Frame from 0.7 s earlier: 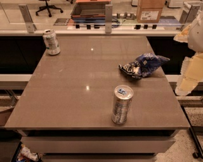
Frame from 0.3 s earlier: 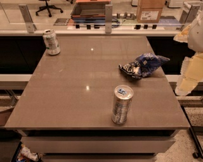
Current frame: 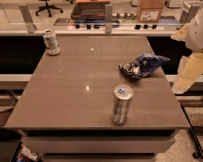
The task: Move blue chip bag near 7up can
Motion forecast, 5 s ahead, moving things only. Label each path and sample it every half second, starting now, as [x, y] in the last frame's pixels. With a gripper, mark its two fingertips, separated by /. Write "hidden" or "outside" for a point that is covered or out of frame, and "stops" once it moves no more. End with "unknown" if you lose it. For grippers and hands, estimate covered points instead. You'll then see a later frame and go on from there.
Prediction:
blue chip bag: [144, 66] [144, 66] [144, 66] [144, 66] [144, 66] [143, 66] [143, 67] [142, 67] [142, 66] [136, 61] [121, 50]
robot gripper with yellow fingers: [177, 92]/[172, 37] [159, 85]/[160, 34] [144, 81]/[147, 36] [134, 82]/[139, 42] [135, 88]/[137, 50] [134, 85]/[135, 57] [133, 78]/[134, 65] [133, 75]/[134, 66] [132, 74]/[134, 66] [127, 70]/[129, 62] [114, 59]/[115, 51]

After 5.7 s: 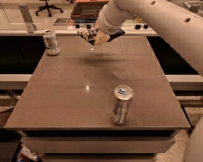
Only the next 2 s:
blue chip bag: [101, 36] [87, 39] [79, 41] [76, 43] [75, 43]
robot gripper with yellow fingers: [96, 44]/[97, 36] [85, 46]/[84, 38] [78, 49]/[77, 41] [75, 51]/[73, 42] [74, 51]/[72, 42]

